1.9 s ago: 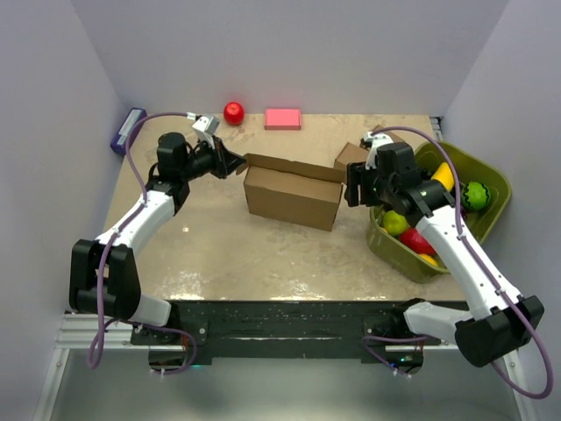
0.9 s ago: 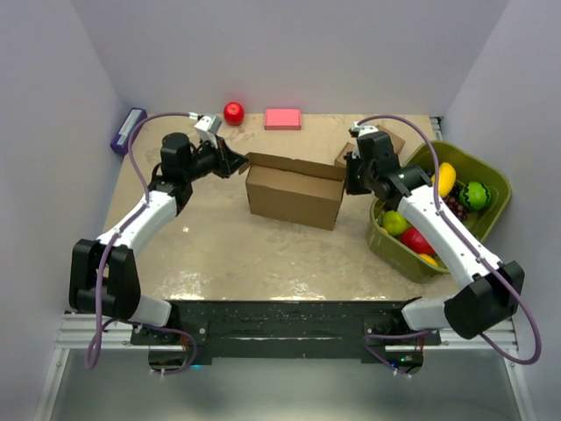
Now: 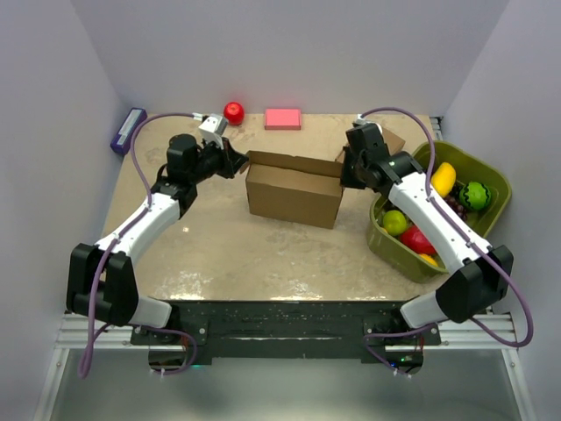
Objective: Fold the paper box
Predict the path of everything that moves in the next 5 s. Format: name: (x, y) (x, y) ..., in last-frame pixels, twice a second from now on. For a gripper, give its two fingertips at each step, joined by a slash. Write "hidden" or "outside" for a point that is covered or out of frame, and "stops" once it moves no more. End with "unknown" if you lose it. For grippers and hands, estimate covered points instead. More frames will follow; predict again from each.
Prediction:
robot's left gripper: (249, 158)/(249, 158) (249, 158)/(249, 158) (248, 159)/(250, 159) (243, 170)/(252, 172) (245, 172)/(245, 172) (241, 169)/(248, 171) (235, 172)/(240, 173) (240, 173)/(240, 173) (243, 171)/(243, 171) stops

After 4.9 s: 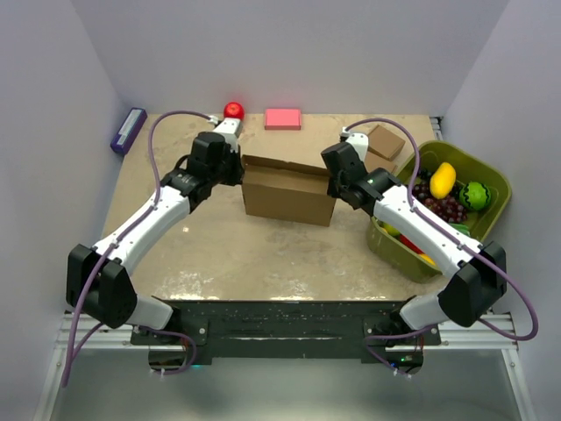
robot's left gripper: (244, 171)/(245, 171) (246, 171)/(246, 171) (246, 172)/(246, 172) (248, 172)/(248, 172) (248, 173)/(248, 173) (242, 174)/(249, 175) (236, 179)/(251, 181) (236, 182)/(247, 184) (236, 182)/(242, 183) (240, 176)/(241, 176) (248, 174)/(248, 174)

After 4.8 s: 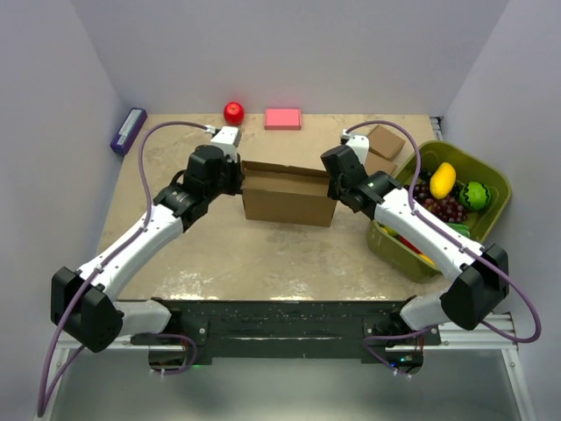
robot's left gripper: (244, 175)/(244, 175) (244, 173)/(251, 174) (234, 168)/(245, 170) (244, 174)/(244, 174) (247, 171)/(247, 171) (246, 169)/(246, 169) (247, 168)/(247, 168) (248, 169)/(248, 169) (250, 169)/(250, 169) stops
robot's right gripper: (338, 188)/(338, 188) (338, 188)/(338, 188) (338, 188)/(338, 188) (338, 188)/(338, 188) (339, 188)/(339, 188) (335, 193)/(350, 195) (317, 185)/(328, 185) (291, 182)/(297, 181) (295, 187)/(299, 186) stops

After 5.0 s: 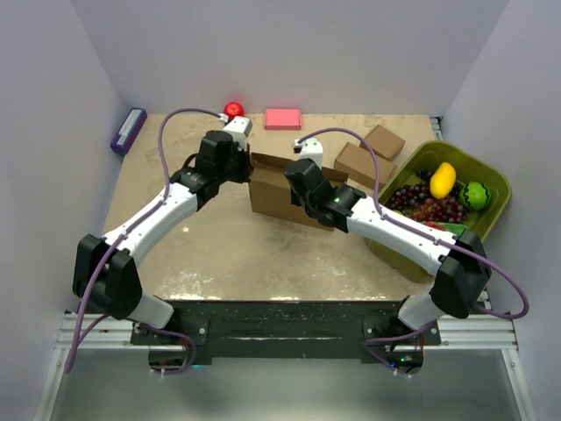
robot's left gripper: (252, 168)/(252, 168) (250, 171)/(250, 171) (246, 170)/(252, 171) (238, 160)/(250, 163) (247, 159)/(250, 160) (250, 161)/(250, 161) (249, 167)/(249, 167) (248, 172)/(248, 172) stops
robot's right gripper: (296, 188)/(300, 187) (296, 188)/(300, 187) (297, 189)/(301, 188) (297, 189)/(301, 188) (297, 189)/(301, 188) (297, 189)/(301, 188) (296, 189)/(300, 188) (284, 196)/(299, 193) (276, 202)/(291, 198) (305, 182)/(311, 182) (313, 190)/(319, 190)

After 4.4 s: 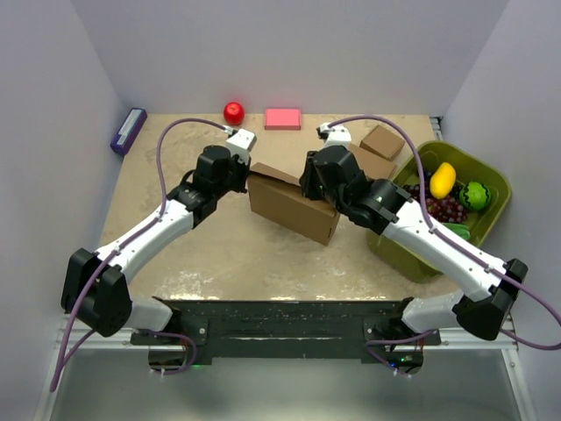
robot's left gripper: (249, 172)/(249, 172) (250, 173)/(250, 173) (245, 179)/(251, 181) (236, 185)/(252, 193) (245, 168)/(259, 171) (245, 167)/(256, 169) (246, 173)/(253, 174) (248, 175)/(253, 176) (248, 175)/(253, 176) (247, 175)/(253, 176) (244, 173)/(255, 174)
robot's right gripper: (301, 179)/(307, 179) (313, 190)/(319, 190) (314, 193)/(320, 193) (315, 193)/(321, 193) (315, 195)/(321, 195) (315, 195)/(321, 195) (314, 196)/(320, 196) (319, 189)/(338, 191) (339, 201)/(356, 204) (339, 202)/(344, 203) (339, 205)/(341, 205)

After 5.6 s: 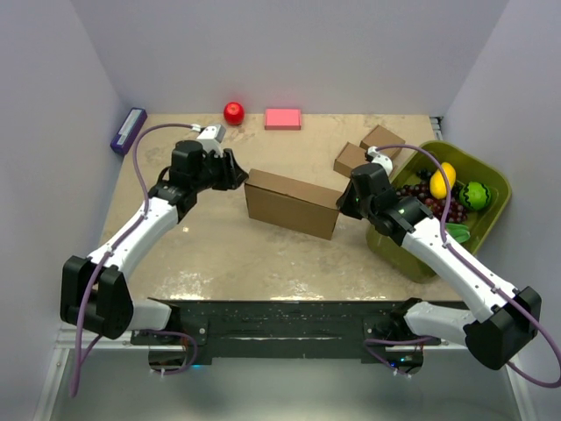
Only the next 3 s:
large brown cardboard box: (292, 203) (292, 203) (292, 203) (292, 204) (293, 213) (297, 229) (300, 232)
robot's left gripper: (237, 174)/(247, 175) (241, 177)/(246, 177) (243, 180)/(246, 181) (245, 182)/(246, 183) (235, 191)/(240, 192) (211, 216)/(234, 217) (202, 172)/(228, 172)
robot's right gripper: (339, 204)/(341, 205) (339, 204)/(341, 204) (339, 204)/(341, 204) (338, 205)/(340, 205) (332, 216)/(334, 217) (327, 247)/(352, 250) (322, 182)/(351, 185)

